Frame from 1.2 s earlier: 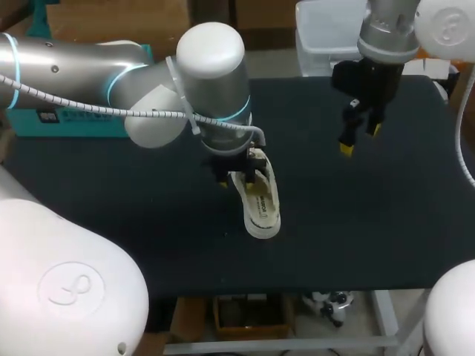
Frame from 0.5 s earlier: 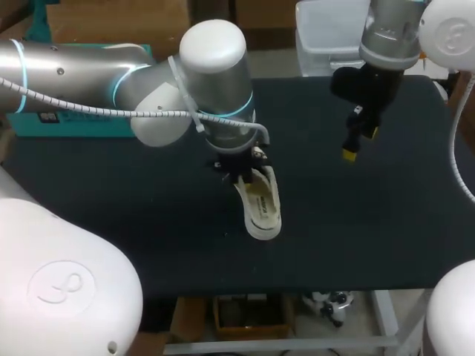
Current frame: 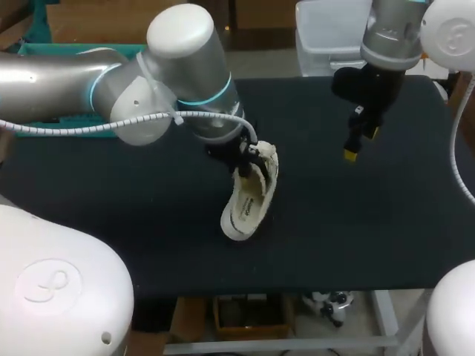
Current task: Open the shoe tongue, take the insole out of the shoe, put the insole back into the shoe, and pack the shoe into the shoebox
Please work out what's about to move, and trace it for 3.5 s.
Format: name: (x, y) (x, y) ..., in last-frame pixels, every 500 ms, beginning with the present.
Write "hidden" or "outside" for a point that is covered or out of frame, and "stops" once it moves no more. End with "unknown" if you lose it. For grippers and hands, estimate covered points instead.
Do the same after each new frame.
black and white canvas shoe: (251, 190) (225, 157) (199, 124) (166, 93) (126, 68) (99, 55) (85, 59) (83, 72)
robot's left gripper: (243, 174) (221, 131) (196, 95) (152, 69) (111, 40) (91, 28) (75, 39) (77, 54)

